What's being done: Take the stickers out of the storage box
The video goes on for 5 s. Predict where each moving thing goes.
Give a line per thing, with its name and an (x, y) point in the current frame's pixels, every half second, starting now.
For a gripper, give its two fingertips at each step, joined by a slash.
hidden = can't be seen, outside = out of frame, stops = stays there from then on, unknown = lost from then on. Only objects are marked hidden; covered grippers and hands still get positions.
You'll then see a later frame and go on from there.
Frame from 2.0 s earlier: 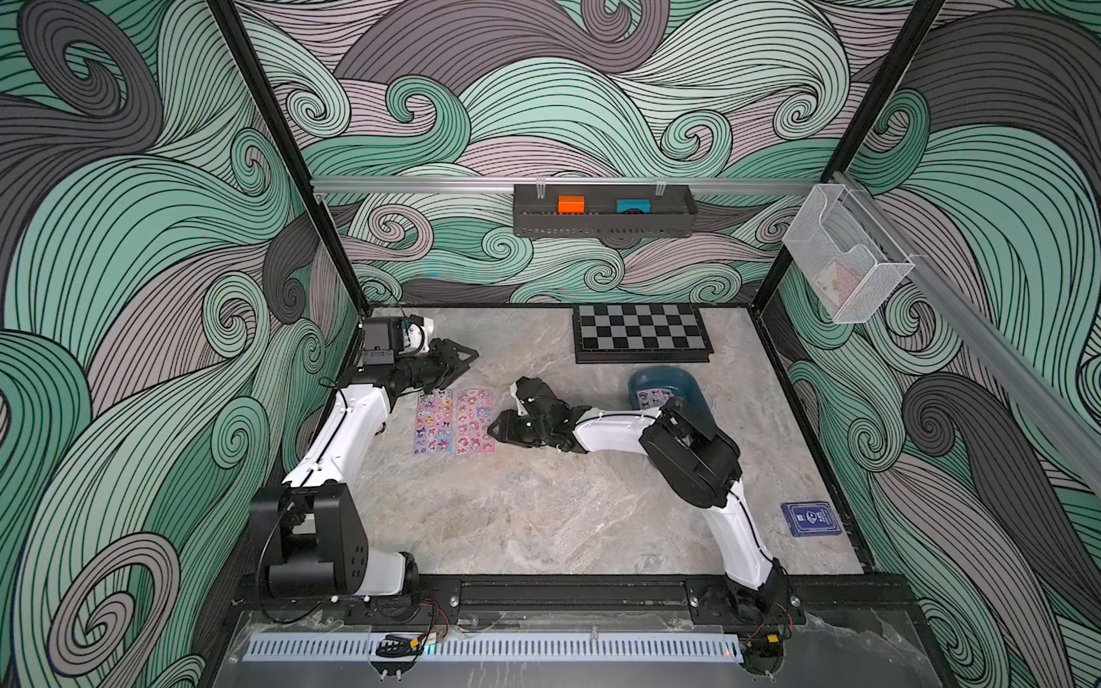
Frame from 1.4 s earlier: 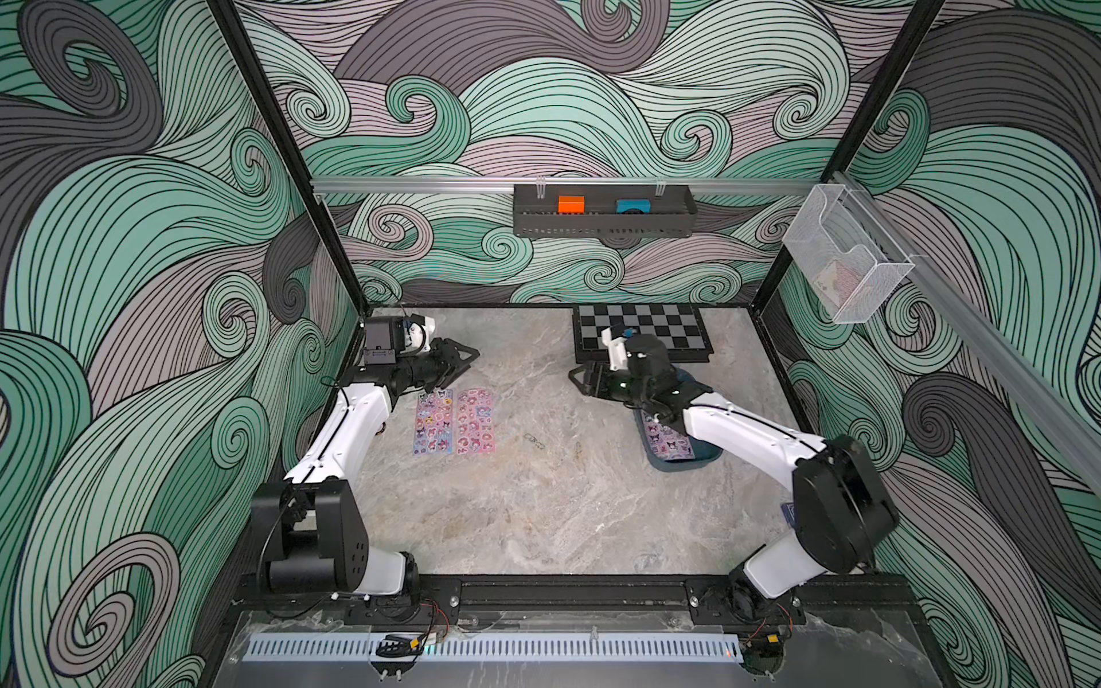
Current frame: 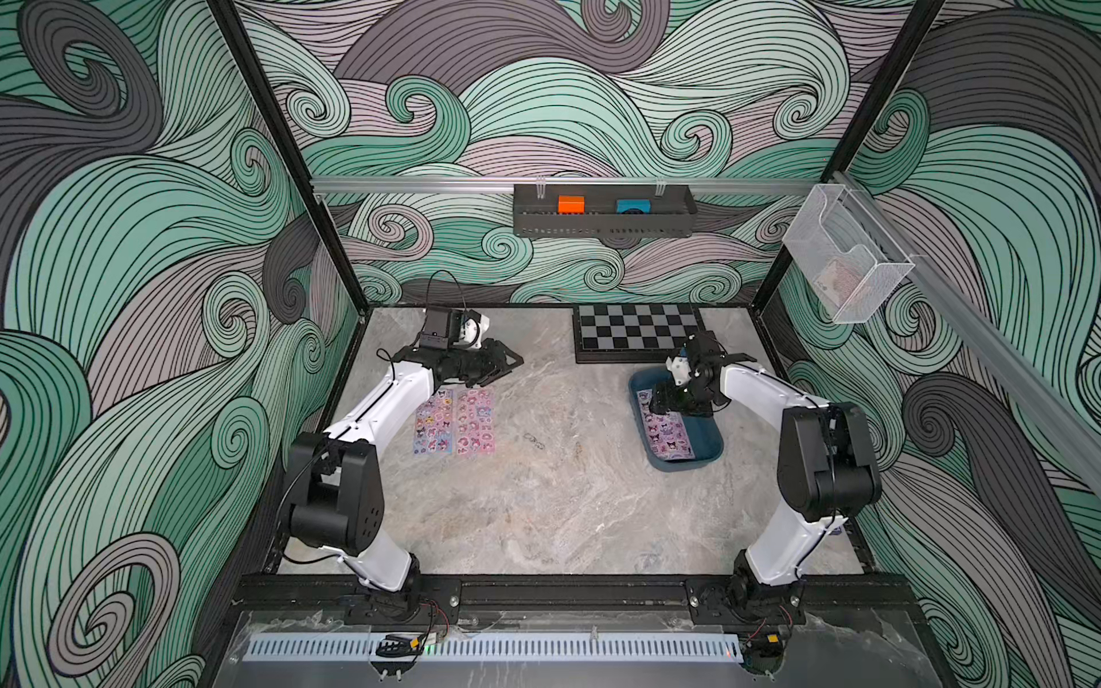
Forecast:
pink sticker sheet with dark figures: (664, 425) (666, 425) (667, 425) (669, 422) (672, 415) (674, 401) (671, 388) (660, 386) (654, 378) (654, 377) (633, 362)
left gripper: (523, 358)/(518, 365) (525, 358)/(520, 365) (526, 358)/(521, 365) (528, 358)/(523, 365) (528, 358)/(523, 365) (550, 361)/(542, 370) (580, 370)/(571, 381) (627, 388)/(621, 403) (645, 389)/(640, 406) (654, 395)/(651, 401) (637, 377)/(635, 382)
right gripper: (650, 401)/(655, 413) (643, 401)/(649, 421) (645, 399)/(650, 421) (651, 401)/(655, 418) (662, 405)/(664, 413) (665, 396)/(668, 402) (663, 386)/(666, 391) (652, 382)/(655, 387) (646, 376)/(649, 381) (644, 373)/(650, 382) (645, 362)/(656, 383)

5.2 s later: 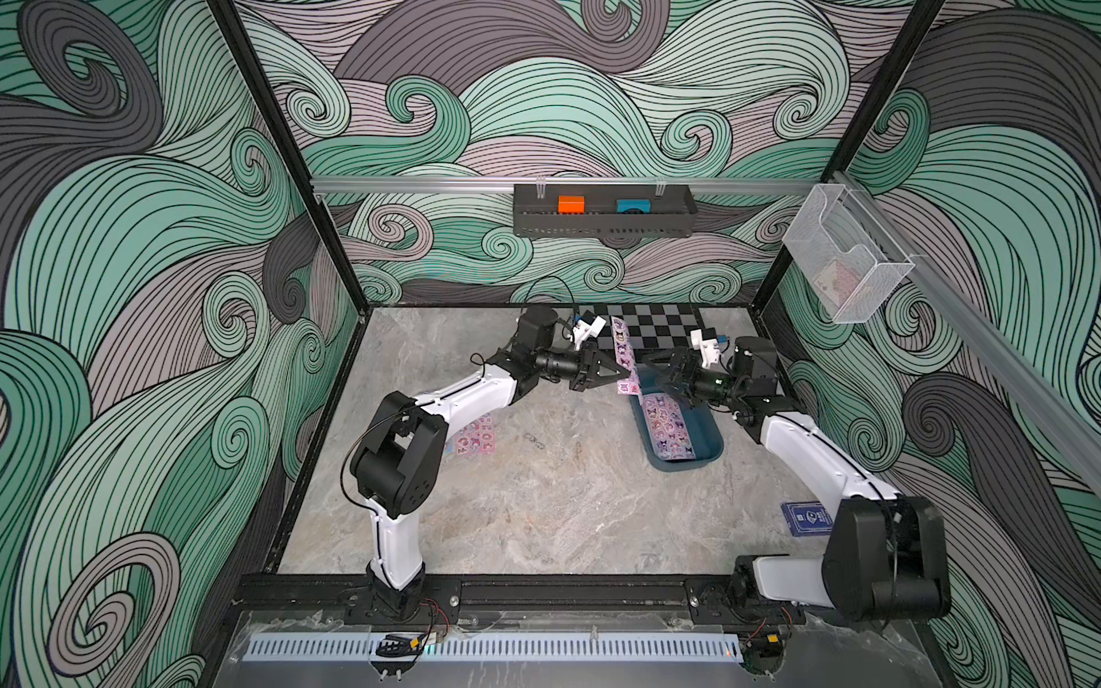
pink sticker sheet with dark figures: (624, 356) (626, 352) (630, 344) (634, 335) (632, 343) (628, 349) (601, 361) (555, 384) (533, 412) (514, 423) (502, 421)
left gripper: (630, 370)/(628, 375) (633, 369)/(631, 374) (637, 362)/(635, 367) (635, 355)/(633, 361) (623, 366)/(621, 371) (620, 369)/(618, 375) (582, 364)/(579, 370) (524, 354)/(517, 363) (509, 357)/(503, 367) stops
right gripper: (645, 358)/(659, 384) (641, 351)/(648, 387) (639, 341)/(647, 384) (652, 327)/(661, 374) (655, 334)/(660, 370) (644, 348)/(648, 365) (609, 364)/(612, 370) (558, 387)/(561, 392) (541, 411)/(544, 416) (525, 425)/(528, 430) (513, 425)/(516, 430)

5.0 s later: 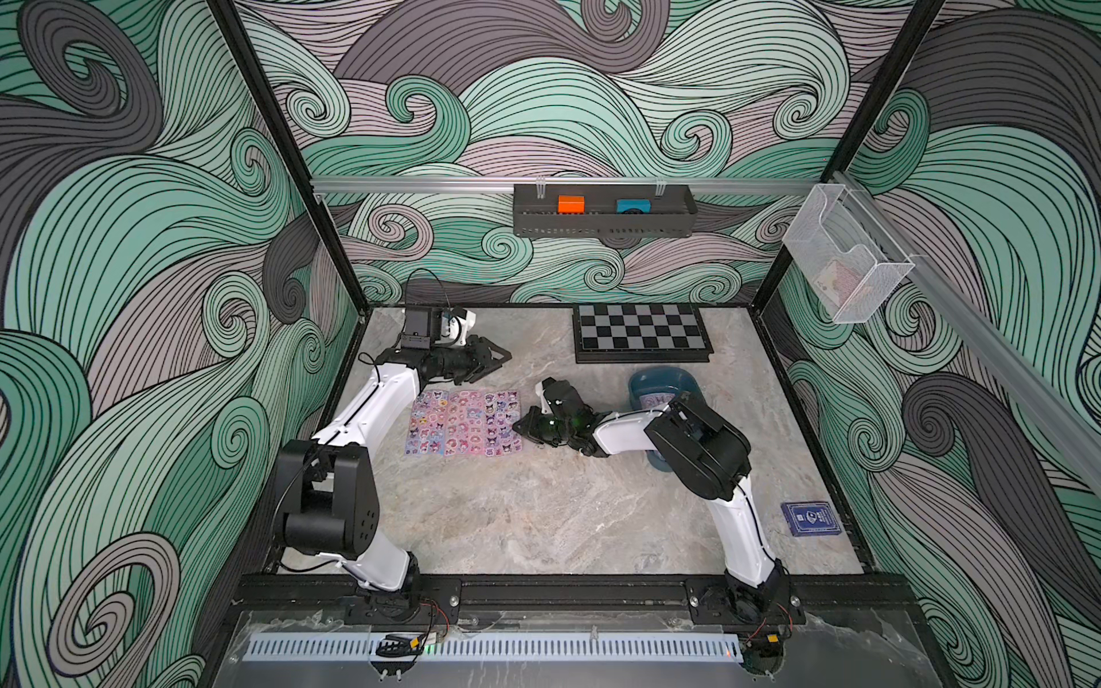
left gripper: (511, 354)/(504, 365) (511, 354)/(504, 365) (513, 354)/(505, 365) (519, 356)/(512, 366) (538, 361)/(529, 372) (544, 363)/(533, 372) stops
right gripper: (513, 425)/(516, 430) (509, 421)/(516, 433) (540, 401)/(549, 417) (618, 371)/(629, 389) (662, 392)/(667, 409) (657, 406)/(657, 425) (653, 407)/(654, 429) (654, 407)/(655, 431) (652, 405)/(652, 427) (645, 403)/(646, 426) (643, 403)/(646, 427)

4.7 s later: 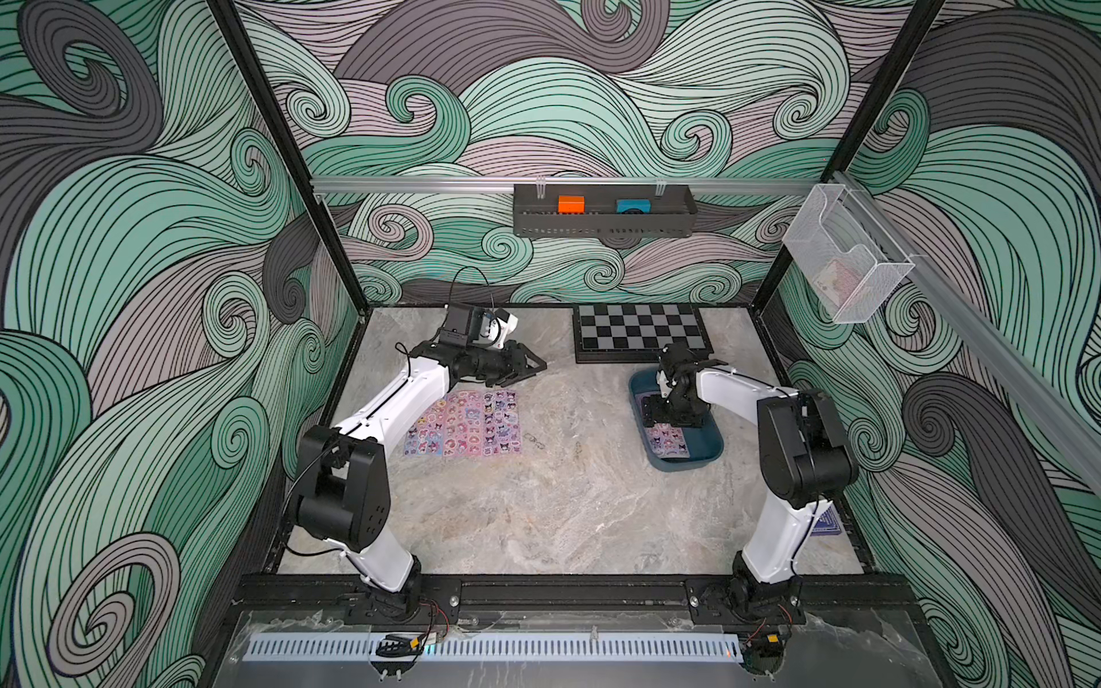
pink and lilac sticker sheet: (662, 423) (663, 424) (665, 424) (666, 425) (669, 426) (671, 427) (671, 427) (672, 427) (670, 425) (668, 416) (665, 398)
right gripper: (643, 402)/(645, 427) (642, 404)/(646, 427) (641, 405)/(647, 428) (640, 406)/(649, 428) (646, 403)/(654, 426) (649, 402)/(655, 426) (651, 405)/(659, 427) (652, 405)/(660, 426) (648, 403)/(656, 422) (654, 402)/(660, 414) (656, 393)/(659, 399)

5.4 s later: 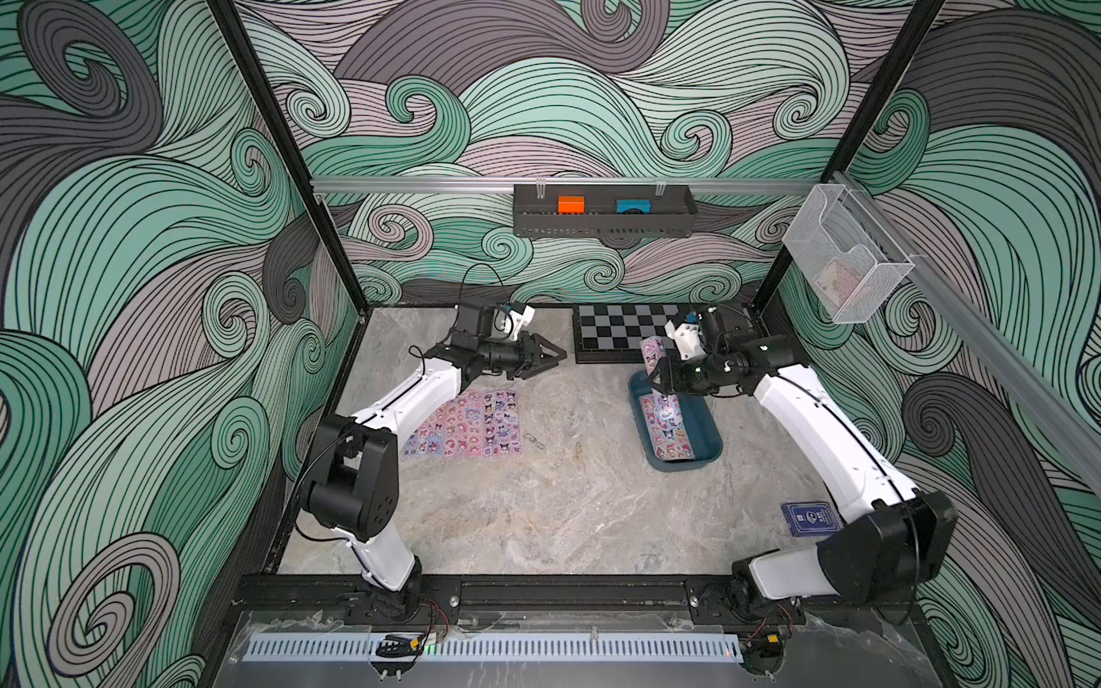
pink and lilac sticker sheet: (659, 380) (627, 392) (611, 391) (604, 390) (597, 388) (593, 384) (592, 379) (590, 379) (591, 380) (592, 380) (570, 398)
left gripper: (566, 353)/(559, 365) (590, 351)/(583, 362) (600, 352)/(595, 361) (602, 355)/(600, 361) (597, 354)/(595, 359) (594, 348)/(592, 353) (588, 344)/(586, 349) (580, 345)/(578, 350) (579, 347)/(577, 352) (578, 350)/(576, 356) (554, 352)/(549, 360)
right gripper: (650, 378)/(654, 384) (615, 391)/(618, 396) (597, 389)/(600, 394) (592, 386)/(596, 392) (596, 375)/(603, 386) (588, 369)/(595, 380) (579, 369)/(584, 377) (585, 374)/(588, 379) (593, 379)/(596, 384) (597, 380)/(600, 385) (570, 397)/(574, 402)

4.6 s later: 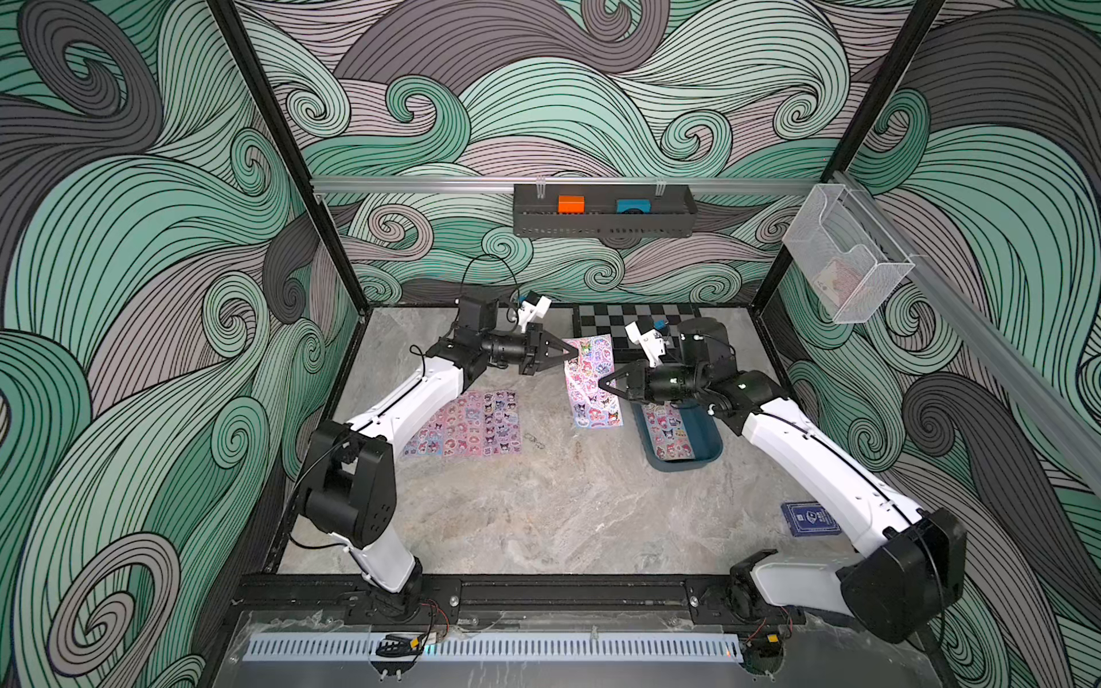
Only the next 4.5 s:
pink and lilac sticker sheet: (592, 380) (567, 401) (549, 415) (546, 417) stops
left gripper: (578, 351)/(576, 356) (550, 352)/(545, 360) (531, 353)/(524, 363) (530, 353)/(522, 364) (529, 354)/(521, 364) (528, 354)/(520, 365) (528, 354)/(520, 365) (530, 356)/(523, 366) (544, 366)/(533, 376) (544, 373)/(533, 382)
right gripper: (597, 380)/(600, 385) (566, 400)/(569, 405) (546, 413)/(549, 418) (546, 414)/(550, 419) (547, 414)/(550, 419) (550, 414)/(555, 420) (567, 406)/(575, 415) (625, 379)/(632, 392) (649, 402)/(650, 424) (643, 402)/(649, 427)

